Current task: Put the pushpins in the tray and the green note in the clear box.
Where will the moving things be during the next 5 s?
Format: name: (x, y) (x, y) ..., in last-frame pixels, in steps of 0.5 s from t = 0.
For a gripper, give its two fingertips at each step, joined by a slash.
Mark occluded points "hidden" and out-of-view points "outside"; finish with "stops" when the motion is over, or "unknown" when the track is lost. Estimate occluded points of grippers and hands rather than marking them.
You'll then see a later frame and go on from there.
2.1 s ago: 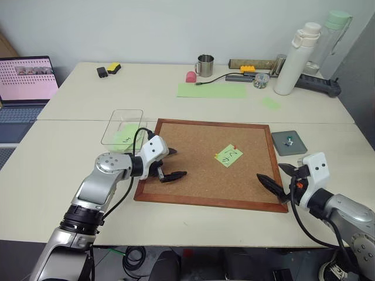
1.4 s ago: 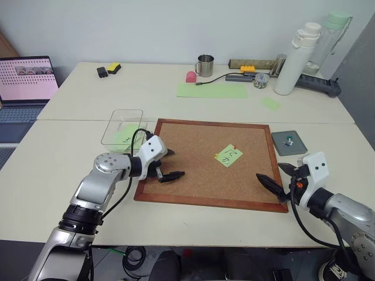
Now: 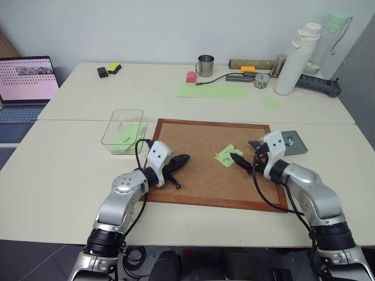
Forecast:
red pushpin: (235, 147) (235, 147) hidden hidden hidden hidden hidden hidden (283, 142) stops
left gripper: (190, 157)/(189, 155) (193, 164)/(192, 162) (193, 165)/(192, 163) (194, 166)/(192, 164) (194, 167)/(192, 165) stops
right gripper: (230, 153)/(248, 142) (224, 150)/(238, 140) (227, 146)/(234, 142) (247, 139)/(249, 137) (275, 128)/(277, 126) (270, 133)/(276, 130) (256, 131)/(266, 127) (242, 138)/(248, 135) (228, 146)/(231, 144) (243, 139)/(245, 137) (289, 131)/(291, 129)

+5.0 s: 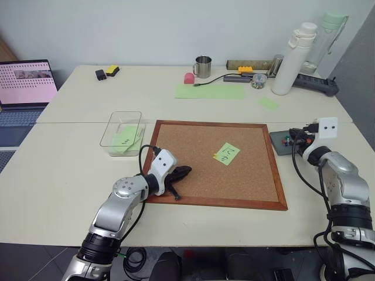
green note with writing: (227, 154) (227, 154) (227, 154) (227, 154) (227, 154) (223, 154) (218, 154) (212, 154) (206, 149) stops
left gripper: (192, 169)/(190, 167) (191, 169)/(190, 167) (191, 169)/(190, 168) (190, 170)/(189, 168) (191, 169)/(189, 167) (196, 165)/(195, 162) (205, 158)/(204, 155) (214, 150)/(214, 148) (216, 150)/(216, 148) (212, 148)/(212, 146) (210, 148)/(210, 145)
right gripper: (289, 131)/(291, 129) (268, 136)/(282, 131) (218, 153)/(229, 143) (209, 156)/(216, 149) (210, 154)/(213, 151) (209, 158)/(210, 155) (204, 166)/(206, 163) (200, 173)/(201, 170) (194, 171)/(195, 168) (197, 165)/(198, 161) (208, 142)/(208, 138)

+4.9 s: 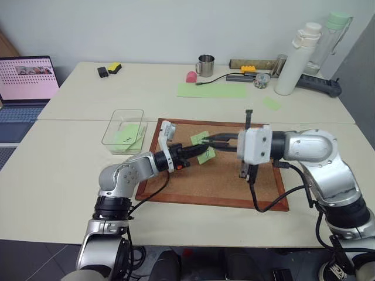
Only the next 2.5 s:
green note with writing: (203, 148) (210, 147) (218, 147) (208, 128) (132, 118) (125, 130)
left gripper: (209, 148)/(209, 145) (217, 148)/(216, 146) (225, 149)/(224, 147) (214, 132)/(212, 130) (136, 123)/(134, 120) (124, 122)/(115, 120)
right gripper: (202, 143)/(202, 139) (231, 138)/(231, 134) (259, 133)/(259, 130) (272, 121)/(283, 117) (229, 136)/(236, 123) (223, 146)/(229, 133)

